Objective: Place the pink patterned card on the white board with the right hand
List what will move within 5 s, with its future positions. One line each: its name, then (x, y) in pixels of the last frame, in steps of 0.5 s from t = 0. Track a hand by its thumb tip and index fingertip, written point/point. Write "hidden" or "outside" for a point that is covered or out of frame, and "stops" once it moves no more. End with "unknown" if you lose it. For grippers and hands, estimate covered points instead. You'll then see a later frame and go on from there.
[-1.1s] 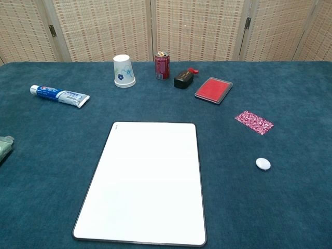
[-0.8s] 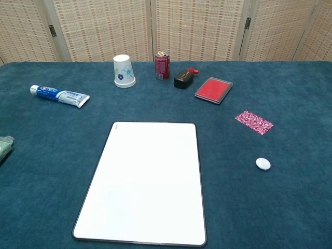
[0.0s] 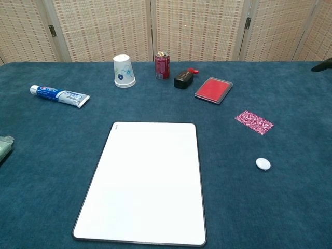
pink patterned card: (254, 122) (254, 122) (254, 122) (254, 122) (254, 122) (254, 122) (255, 122) (256, 122) (261, 119) (250, 114) (199, 129)
right robot hand: (331, 108)/(313, 70) (295, 127)/(258, 92) (283, 133)/(245, 105) (274, 135)/(239, 109) (271, 135)/(239, 112) (269, 133)/(240, 114) (268, 133)/(242, 114) (269, 133)/(243, 114) (267, 129)/(253, 116) (252, 126)/(240, 114) (205, 141)/(185, 125)

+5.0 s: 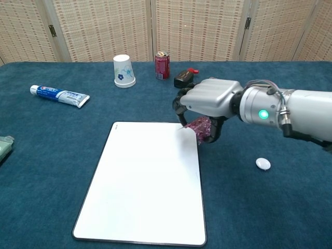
pink patterned card: (199, 129) (169, 148) stops
white round magnet: (263, 164) (263, 164) (263, 164) (263, 164) (263, 164) (263, 164) (262, 163) (259, 161) (215, 148) (182, 146) (176, 148)
right robot hand: (205, 141)/(185, 125) (187, 147)/(149, 118) (222, 139)/(185, 109) (267, 155)/(235, 130) (277, 171)/(250, 150) (274, 174)/(252, 156) (267, 169)/(254, 158) (265, 167)/(252, 157) (221, 153)/(209, 143) (189, 149)/(173, 135) (185, 148)/(162, 129)

